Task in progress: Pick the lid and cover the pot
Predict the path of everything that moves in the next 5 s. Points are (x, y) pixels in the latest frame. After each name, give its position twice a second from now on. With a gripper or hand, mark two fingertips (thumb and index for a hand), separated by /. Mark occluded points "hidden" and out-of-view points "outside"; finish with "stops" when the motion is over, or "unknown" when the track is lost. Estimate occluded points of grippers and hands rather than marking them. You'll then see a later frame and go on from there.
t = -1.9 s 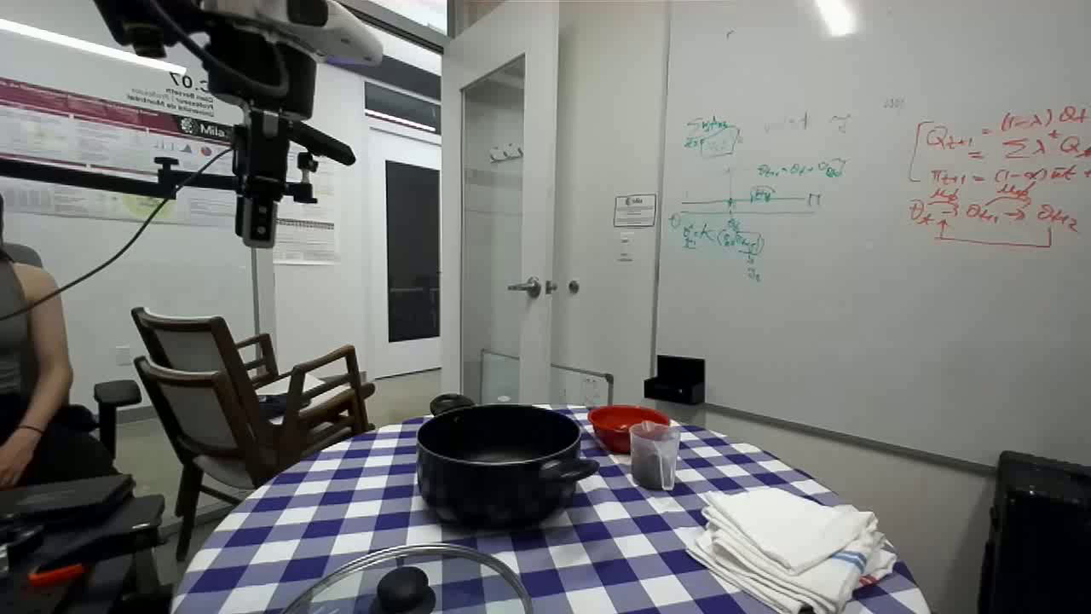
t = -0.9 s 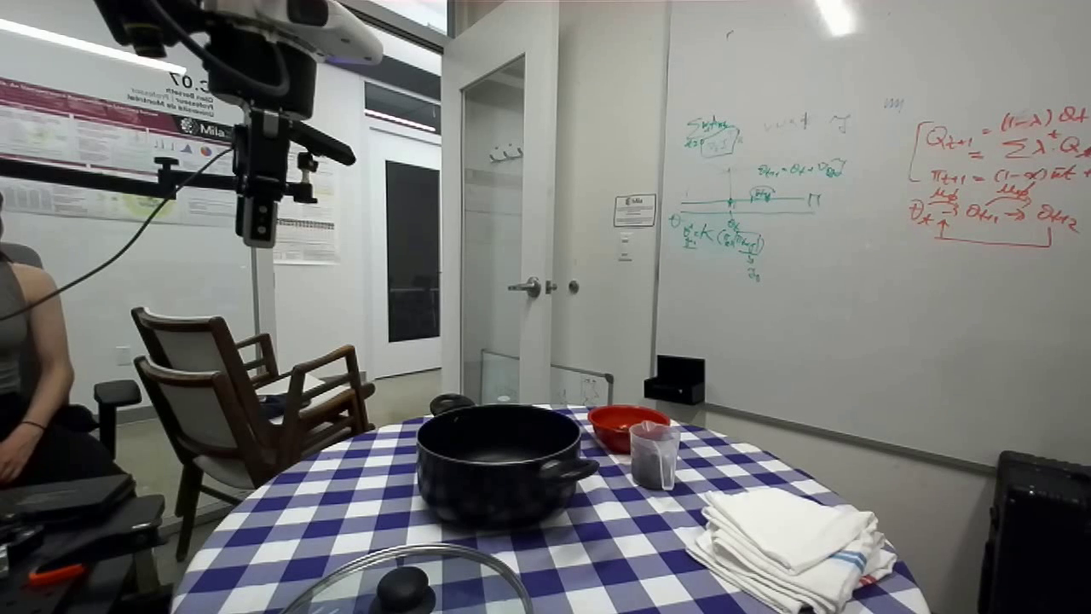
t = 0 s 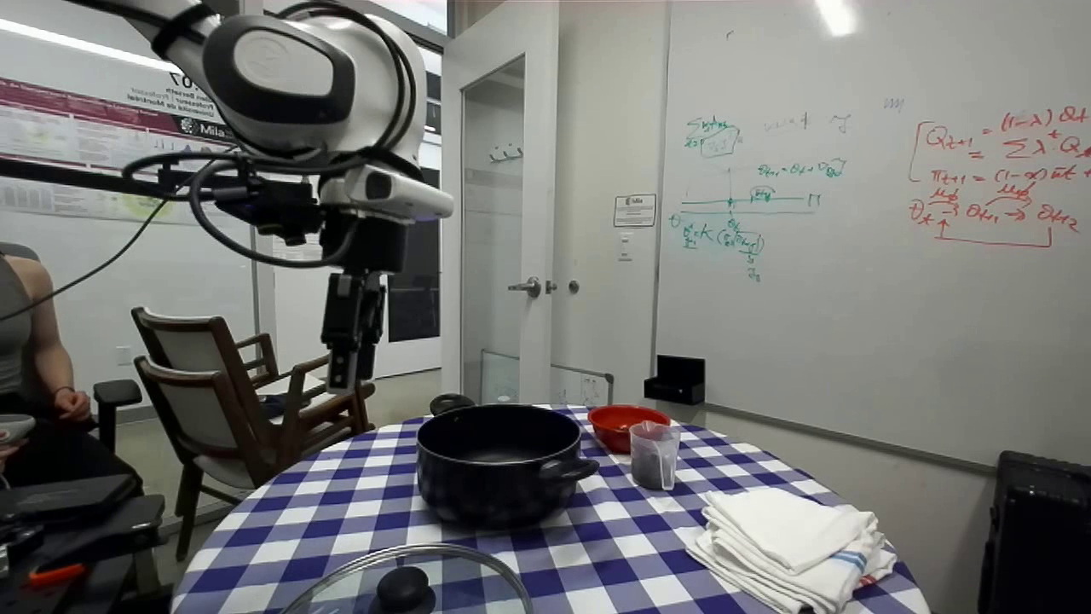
glass lid with black knob: (404, 609) (404, 609) (404, 609) (404, 609) (404, 609) (404, 609) (404, 609) (407, 607) (424, 575) (453, 456) (463, 290)
hand on the left: (7, 432)/(19, 447) (2, 457)/(7, 476) outside outside outside outside outside outside outside (73, 317)/(80, 330) (116, 346)/(120, 356)
hand on the right: (66, 397)/(63, 414) (70, 397)/(65, 414) (68, 396)/(63, 413) (68, 394)/(63, 411) (66, 394)/(61, 413) (66, 394)/(61, 413) (65, 396)/(59, 414) (60, 396)/(55, 414) (44, 390)/(37, 405) (28, 367)/(20, 380) (30, 346)/(39, 357)
gripper: (343, 392)/(363, 380) (340, 458)/(369, 437) (351, 519)/(383, 481) (358, 565)/(388, 514) (349, 599)/(383, 541) outside/(400, 558) outside/(408, 568) outside/(400, 583) (403, 589)/(419, 554) (452, 398)/(448, 393) (462, 243)/(445, 254)

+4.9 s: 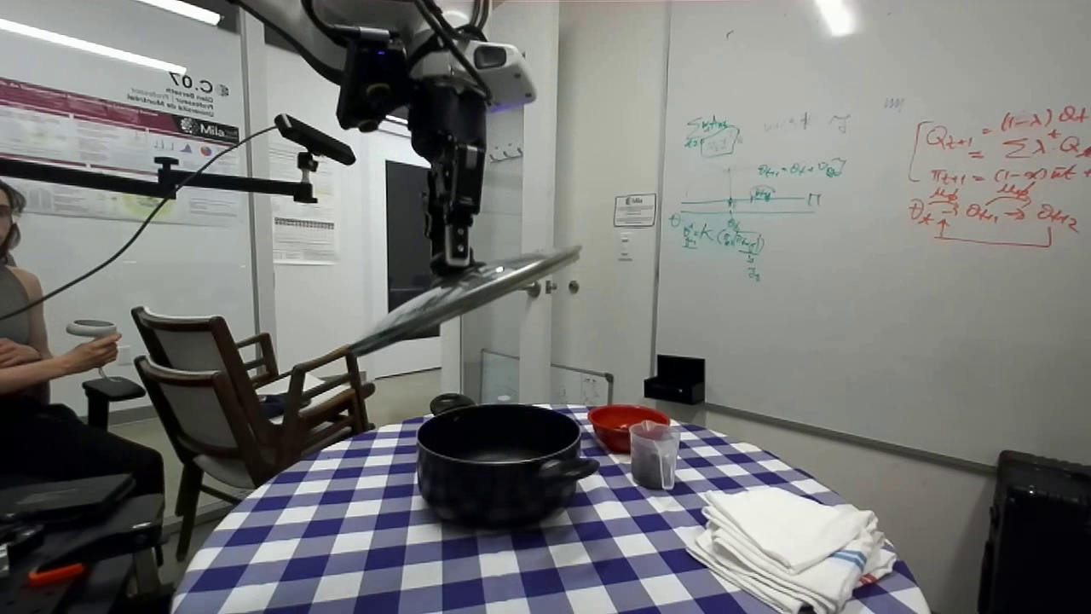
glass lid with black knob: (462, 300) (467, 267) (484, 329) (486, 361) (490, 386) (495, 399) (500, 413) (501, 414) (498, 416) (494, 423) (489, 432)
hand on the left: (114, 336)/(118, 346) (122, 374)/(127, 384) (131, 404)/(135, 414) (130, 416)/(134, 426) (130, 424)/(133, 435) (132, 428)/(134, 439) (134, 431)/(135, 443) (133, 432)/(133, 443) (131, 439)/(130, 451) (134, 446)/(130, 457) (136, 452)/(130, 462)
hand on the right: (29, 348)/(38, 358) (33, 341)/(43, 353) (39, 343)/(53, 355) (38, 344)/(52, 356) (38, 345)/(52, 357) (38, 346)/(53, 357) (39, 348)/(54, 358) stops
gripper: (460, 265)/(446, 275) (469, 238)/(446, 247) (490, 304)/(464, 310) (493, 347)/(466, 350) (497, 366)/(470, 368) (505, 381)/(478, 382) (511, 389)/(484, 391) (510, 390)/(483, 391) (508, 390)/(481, 391) (505, 398)/(478, 398) (503, 404)/(475, 404)

